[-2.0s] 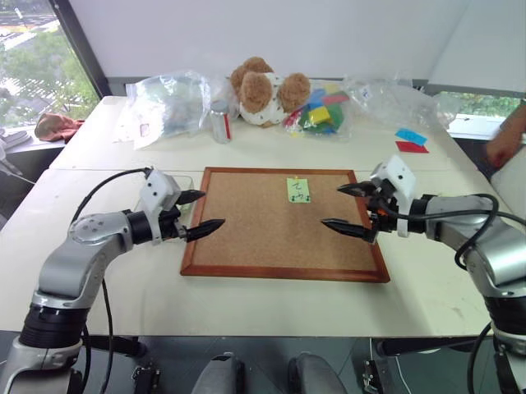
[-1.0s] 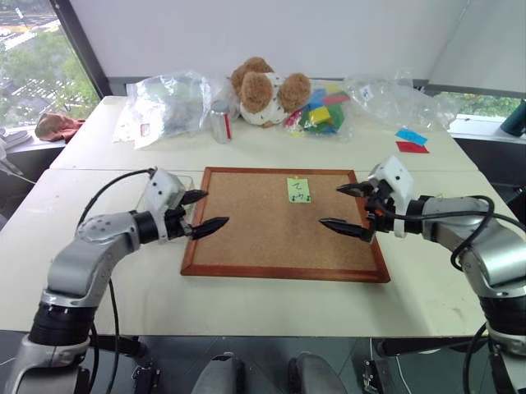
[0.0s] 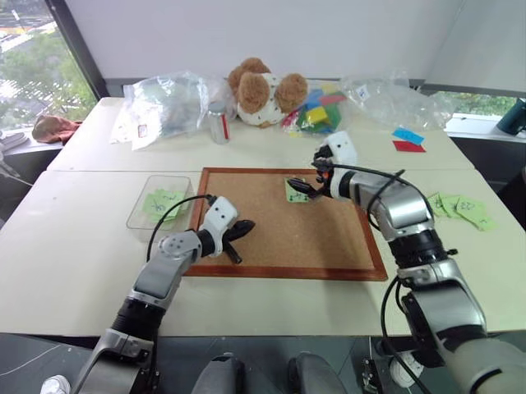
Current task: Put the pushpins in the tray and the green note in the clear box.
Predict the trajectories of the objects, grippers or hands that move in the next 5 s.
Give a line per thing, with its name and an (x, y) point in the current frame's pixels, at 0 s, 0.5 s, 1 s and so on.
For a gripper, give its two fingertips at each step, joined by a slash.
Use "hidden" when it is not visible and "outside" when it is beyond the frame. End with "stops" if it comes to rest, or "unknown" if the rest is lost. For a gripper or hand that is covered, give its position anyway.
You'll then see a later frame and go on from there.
yellow pushpin: (294, 177) (290, 177) hidden (292, 169) (306, 147) (372, 154) (372, 184) (380, 194) hidden hidden hidden
right gripper: (311, 163)/(287, 181) (299, 168)/(281, 182) (292, 174)/(281, 180) (292, 167)/(290, 170) (306, 145)/(305, 147) (371, 153)/(370, 155) (371, 182)/(369, 185) (382, 188)/(360, 189) (350, 174)/(325, 185) (321, 182)/(301, 193) (309, 191)/(296, 197)

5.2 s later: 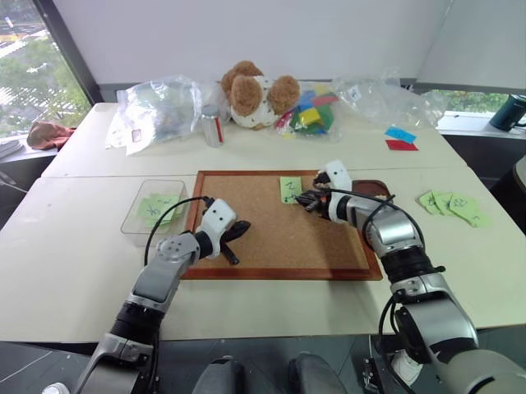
green pushpin: (301, 199) (314, 188) (348, 162) (360, 179) (360, 190) hidden (359, 188) (358, 188) hidden hidden hidden
green pushpin: (286, 199) (286, 199) (286, 199) (286, 199) (286, 199) (286, 199) (288, 199) (286, 199) (287, 186) (286, 189) (284, 198)
green paper note: (291, 190) (291, 190) (293, 190) (292, 190) (292, 190) (292, 190) (293, 190) (292, 190) (294, 177) (291, 178) (288, 183)
left gripper: (250, 222)/(251, 224) (250, 223)/(251, 224) (251, 223)/(252, 225) (250, 223)/(251, 225) (250, 223)/(251, 225) (250, 223)/(251, 225) (252, 223)/(253, 225) (250, 223)/(251, 225) (250, 223)/(251, 225) (264, 211)/(265, 213) (283, 195)/(283, 197)
right gripper: (304, 195)/(294, 199) (314, 186)/(311, 188) (348, 159)/(346, 162) (363, 177)/(358, 181) (360, 185)/(350, 191) (333, 172)/(313, 184) (290, 192)/(276, 202) (285, 196)/(281, 200) (286, 184)/(285, 186) (285, 188)/(284, 190) (283, 197)/(282, 199)

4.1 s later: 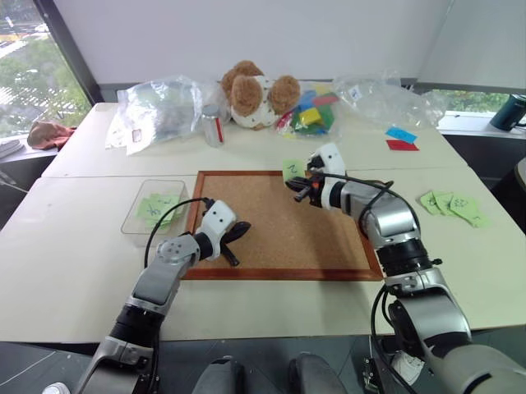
green pushpin: (288, 182) (286, 191) (284, 199) (280, 207) (285, 198) (289, 189) (323, 180) (366, 181) (363, 193) (365, 195) hidden
green paper note: (294, 174) (291, 179) (287, 184) (282, 189) (276, 193) (270, 197) (264, 196) (259, 191) (256, 189) (236, 181) (152, 154)
left gripper: (250, 223)/(251, 225) (268, 208)/(269, 210) (286, 192)/(286, 194) (302, 180)/(302, 182) (294, 184)/(294, 187) (286, 189)/(286, 192) (280, 188)/(280, 191) (275, 182)/(275, 185) (272, 180)/(272, 183) (251, 170)/(251, 173) (167, 145)/(168, 148)
right gripper: (287, 181)/(285, 183) (285, 190)/(283, 192) (283, 199)/(282, 201) (278, 207)/(277, 209) (283, 197)/(282, 200) (288, 188)/(287, 191) (322, 178)/(321, 181) (366, 179)/(363, 181) (371, 181)/(357, 187) (369, 163)/(345, 179) (314, 179)/(303, 211)

